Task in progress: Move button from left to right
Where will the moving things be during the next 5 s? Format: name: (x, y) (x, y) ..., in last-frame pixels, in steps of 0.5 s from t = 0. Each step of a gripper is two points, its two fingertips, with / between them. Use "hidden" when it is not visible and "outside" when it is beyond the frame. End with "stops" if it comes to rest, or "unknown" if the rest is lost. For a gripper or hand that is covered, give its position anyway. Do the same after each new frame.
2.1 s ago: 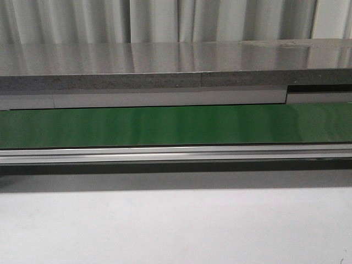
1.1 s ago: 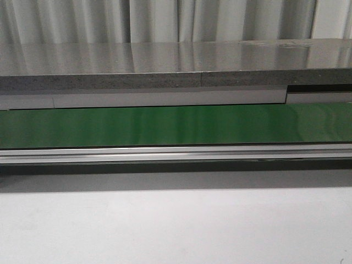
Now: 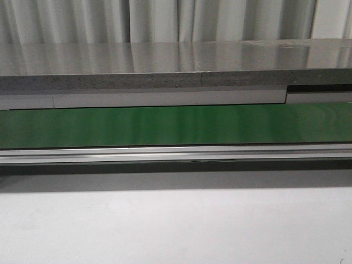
yellow push button with black body: hidden hidden hidden hidden hidden hidden hidden hidden (1, 114) (13, 120) (33, 121)

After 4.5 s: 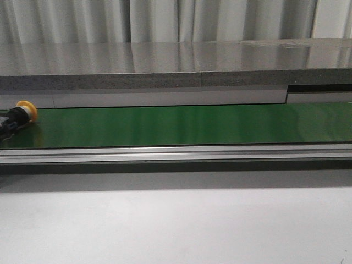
yellow push button with black body: (13, 120) (33, 121) (59, 121) (85, 120) (112, 120) (138, 119) (164, 118) (190, 118) (214, 117) (236, 117) (256, 117)
robot's right gripper: outside outside outside outside outside outside outside outside outside (264, 66)/(302, 74) (244, 91)/(278, 94)

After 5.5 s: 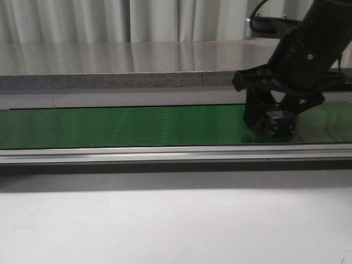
yellow push button with black body: (276, 117) (309, 68) hidden hidden hidden hidden hidden hidden hidden hidden hidden
robot's right gripper: (249, 119)/(277, 119) (265, 60)/(287, 58) outside outside outside outside outside outside outside outside outside

